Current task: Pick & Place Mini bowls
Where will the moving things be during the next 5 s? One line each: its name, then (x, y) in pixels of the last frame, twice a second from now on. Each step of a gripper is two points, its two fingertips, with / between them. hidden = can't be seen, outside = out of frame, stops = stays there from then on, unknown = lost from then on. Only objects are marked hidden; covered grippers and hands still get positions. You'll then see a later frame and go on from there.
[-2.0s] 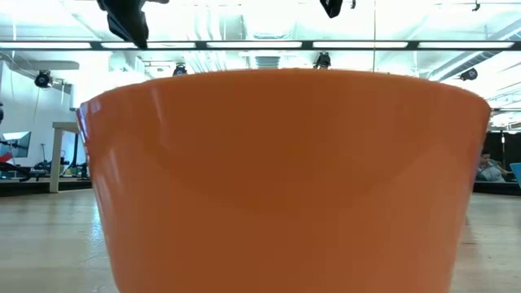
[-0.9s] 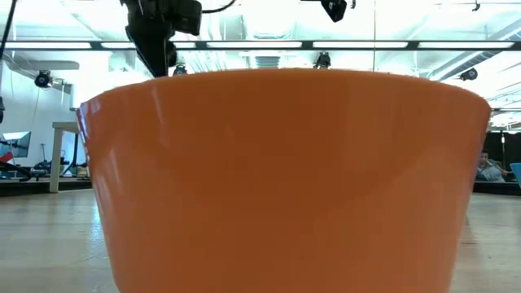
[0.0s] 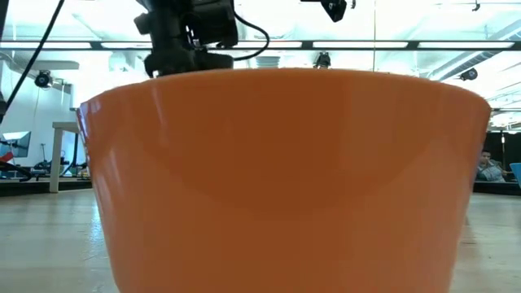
small orange bowl: hidden hidden hidden hidden hidden (181, 16) (183, 25) (168, 63) (163, 87) hidden hidden
robot's left gripper: (195, 145)/(193, 142) (192, 167)/(191, 165) (181, 181)/(181, 180) (185, 160)/(185, 160) (183, 71)/(183, 71) (182, 32)/(182, 32) (176, 33)/(176, 33) (154, 59)/(154, 59) (151, 82)/(151, 82) (153, 89)/(153, 89) (153, 90)/(153, 90)

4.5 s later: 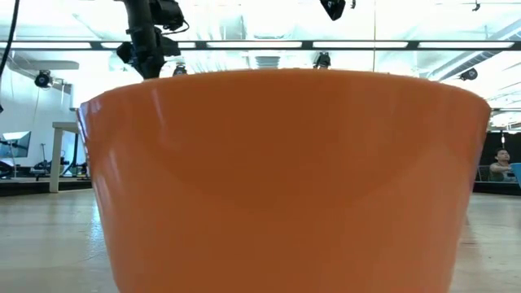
robot's left gripper: (153, 89)/(153, 89) (153, 90)/(153, 90) (151, 95)/(151, 95) (153, 100)/(153, 100) (151, 98)/(155, 98) (155, 88)/(158, 88) (153, 96)/(153, 96) (154, 85)/(154, 85) (154, 71)/(154, 71) (153, 101)/(153, 101) (143, 102)/(143, 102)

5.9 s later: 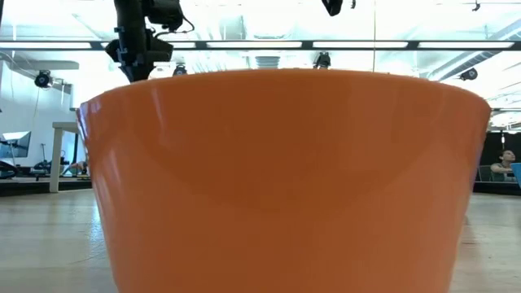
robot's left gripper: (140, 95)/(140, 95) (149, 48)/(149, 48) (137, 19)/(137, 19) (135, 17)/(135, 17) (135, 17)/(135, 17) (134, 18)/(134, 18) (134, 19)/(134, 19) (134, 28)/(134, 28) (132, 25)/(132, 25) stops
robot's right gripper: (292, 2)/(292, 2) (280, 33)/(280, 33) (267, 86)/(267, 87) (253, 114)/(253, 114) (238, 122)/(238, 122) (244, 104)/(244, 104) (275, 57)/(275, 57) (327, 45)/(327, 46) (341, 62)/(341, 62) (354, 82)/(349, 88) (380, 143)/(372, 147)

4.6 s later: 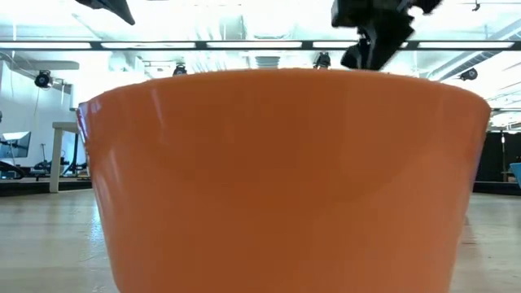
robot's right gripper: (363, 95)/(356, 101) (384, 153)/(375, 157) (382, 179)/(375, 181) (382, 199)/(376, 200) (376, 199)/(376, 199) (304, 124)/(304, 124) (274, 154)/(274, 154) (271, 123)/(271, 123) (283, 168)/(283, 168) (288, 194)/(288, 194) (281, 195)/(281, 195)

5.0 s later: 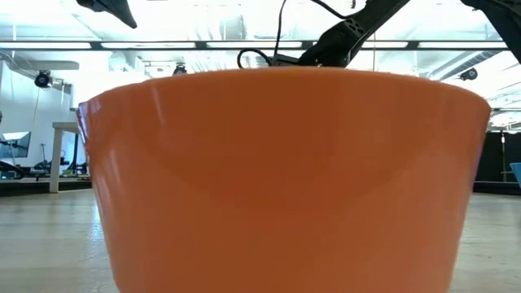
robot's left gripper: (136, 26)/(136, 26) (136, 26)/(136, 26) (137, 24)/(137, 24) (150, 43)/(150, 43) (167, 60)/(166, 58) (209, 78)/(207, 74) (234, 117)/(234, 114) (254, 151)/(255, 150) (261, 166)/(262, 166) (259, 179)/(260, 179) (269, 123)/(269, 123)
robot's right gripper: (281, 195)/(281, 195) (278, 189)/(280, 191) (275, 109)/(277, 117) (295, 29)/(294, 40) (323, 12)/(320, 23) (339, 19)/(334, 29) (350, 15)/(345, 25) (362, 11)/(356, 21) stops

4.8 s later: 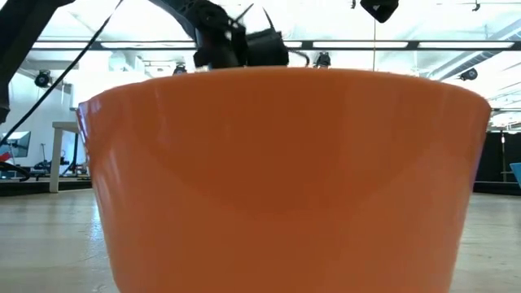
small orange bowl: hidden (269, 60) (238, 41) (216, 48) (207, 55) (211, 77) hidden hidden hidden hidden hidden
small red bowl: hidden (269, 60) (238, 41) (216, 48) (207, 55) (211, 77) hidden hidden hidden hidden hidden
robot's left gripper: (264, 163)/(264, 163) (260, 75)/(260, 75) (224, 47)/(224, 47) (201, 54)/(201, 54) (193, 61)/(193, 61) (197, 82)/(197, 82) (198, 99)/(198, 99) (198, 102)/(199, 102) (198, 103)/(198, 102) (197, 103)/(200, 101) (205, 87)/(207, 84)
robot's right gripper: (364, 13)/(359, 21) (363, 14)/(359, 20) (359, 15)/(357, 19) (353, 14)/(353, 14) (340, 13)/(340, 13) (331, 1)/(331, 2) (328, 4)/(328, 4) outside stops

